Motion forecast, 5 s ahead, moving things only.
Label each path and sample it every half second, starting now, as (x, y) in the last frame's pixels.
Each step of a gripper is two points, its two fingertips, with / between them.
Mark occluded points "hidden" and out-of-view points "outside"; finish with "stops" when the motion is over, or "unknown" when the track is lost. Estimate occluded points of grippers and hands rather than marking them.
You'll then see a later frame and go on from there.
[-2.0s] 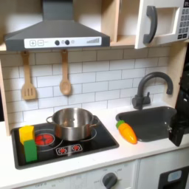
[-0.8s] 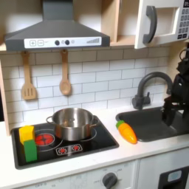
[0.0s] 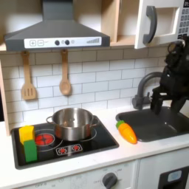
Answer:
white microwave door: (164, 20) (164, 20) (164, 20) (164, 20) (163, 20) (161, 20) (158, 19) (156, 19) (155, 19) stops
gripper: (155, 112)/(171, 110) (150, 104)/(165, 102) (146, 94)/(161, 93) (143, 87)/(158, 85) (140, 80)/(155, 79) (137, 75)/(151, 74) (131, 72)/(145, 71) (127, 70)/(141, 68) (124, 69)/(137, 67) (123, 68)/(136, 66) (124, 75)/(137, 73)

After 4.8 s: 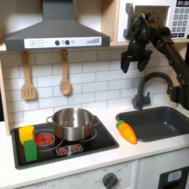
gripper: (123, 71)/(136, 69) (125, 81)/(139, 79) (126, 89)/(140, 87) (126, 98)/(140, 96) (123, 108)/(137, 107) (120, 116)/(134, 114) (119, 120)/(132, 118) (118, 124)/(132, 122) (119, 128)/(133, 126) (119, 131)/(132, 128) (119, 132)/(132, 130)

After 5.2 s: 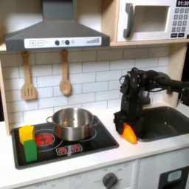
orange toy carrot: (127, 132) (129, 133) (129, 131) (124, 117) (112, 111) (99, 107) (84, 111) (70, 120) (71, 124) (77, 124) (79, 125)
steel pot: (73, 124) (73, 124) (73, 124) (73, 124) (73, 124) (73, 124) (73, 124) (73, 124) (73, 124) (74, 124) (80, 125)
gripper: (119, 133)/(133, 131) (120, 136)/(131, 134) (120, 134)/(130, 132) (116, 118)/(126, 117) (105, 113)/(114, 111) (90, 108)/(100, 107) (72, 110)/(83, 109) (62, 113)/(75, 112) (61, 115)/(75, 113) (67, 124)/(81, 122) (77, 123)/(91, 121)

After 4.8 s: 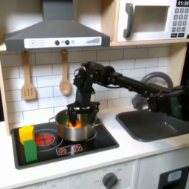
orange toy carrot: (74, 124) (86, 125) (100, 126) (109, 126) stops
steel pot: (76, 125) (87, 125) (100, 126) (106, 127) stops
gripper: (72, 123)/(86, 121) (84, 123)/(98, 121) (98, 126)/(112, 123) (104, 123)/(118, 121) (93, 116)/(107, 114) (80, 118)/(95, 116) (65, 117)/(79, 117) (54, 119)/(69, 120) (53, 123)/(69, 122) (76, 112)/(91, 111) (96, 113)/(110, 112)

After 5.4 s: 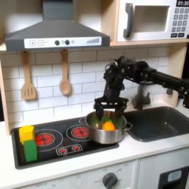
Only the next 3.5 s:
orange toy carrot: (108, 126) (109, 126) (108, 127) (108, 124) (99, 119) (88, 114) (76, 120) (67, 127)
gripper: (98, 118)/(113, 118) (100, 127)/(115, 126) (99, 131)/(114, 130) (101, 130)/(111, 129) (93, 117)/(104, 116) (80, 111)/(91, 110) (65, 118)/(76, 117) (57, 127)/(68, 126)

